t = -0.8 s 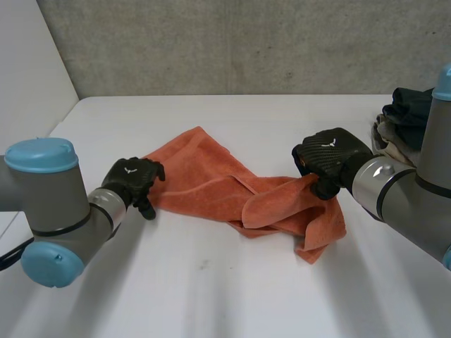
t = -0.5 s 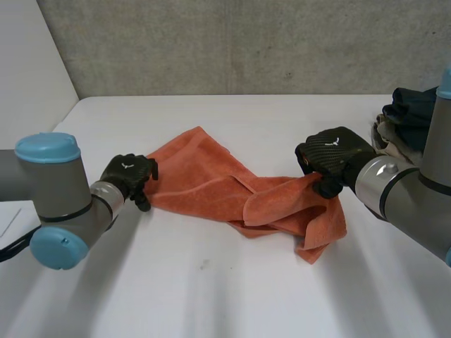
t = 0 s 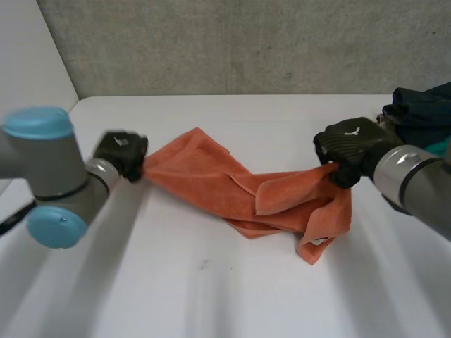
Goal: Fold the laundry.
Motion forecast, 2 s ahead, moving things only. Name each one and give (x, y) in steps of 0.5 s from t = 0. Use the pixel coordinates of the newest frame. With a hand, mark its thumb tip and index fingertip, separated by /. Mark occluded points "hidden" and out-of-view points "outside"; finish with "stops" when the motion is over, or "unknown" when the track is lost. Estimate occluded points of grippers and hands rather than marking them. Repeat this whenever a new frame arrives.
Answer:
orange towel: (250, 191) (252, 195) (253, 198) (241, 165) (211, 77)
left robot hand: (135, 177)/(142, 167) (136, 177)/(141, 166) (136, 177)/(141, 165) (124, 142)/(128, 130) (92, 54)/(97, 42)
right robot hand: (333, 177)/(326, 165) (341, 189)/(334, 177) (348, 202)/(343, 188) (362, 160)/(358, 147) (386, 38)/(384, 27)

